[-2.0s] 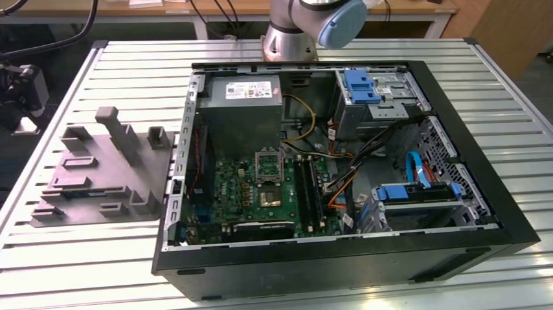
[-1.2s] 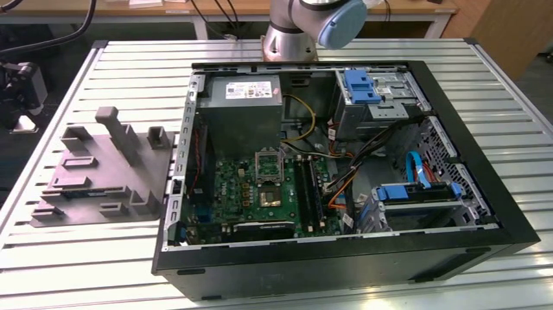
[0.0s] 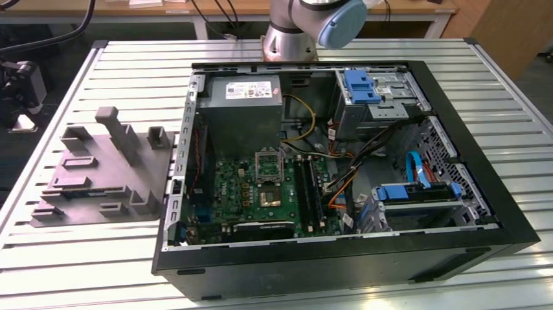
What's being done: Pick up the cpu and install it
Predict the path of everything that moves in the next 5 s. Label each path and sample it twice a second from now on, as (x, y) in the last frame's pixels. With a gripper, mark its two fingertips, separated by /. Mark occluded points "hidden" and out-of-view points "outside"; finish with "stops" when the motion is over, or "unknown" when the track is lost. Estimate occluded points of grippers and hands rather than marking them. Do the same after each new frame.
gripper: (46, 129)/(21, 130) (45, 128)/(20, 130) (44, 127)/(19, 129) (43, 126)/(18, 128) (42, 125)/(17, 127) (42, 124)/(16, 126) (41, 124)/(16, 126) (40, 122)/(14, 124) stops

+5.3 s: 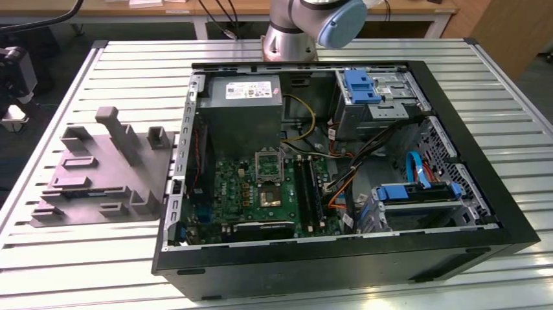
gripper: (37, 119)/(11, 121) (36, 118)/(10, 120) (34, 117)/(8, 119) (32, 114)/(6, 116) (30, 112)/(3, 114) (28, 110)/(1, 112) (25, 107)/outside (23, 105)/outside (19, 101)/outside (15, 97)/outside (14, 95)/outside

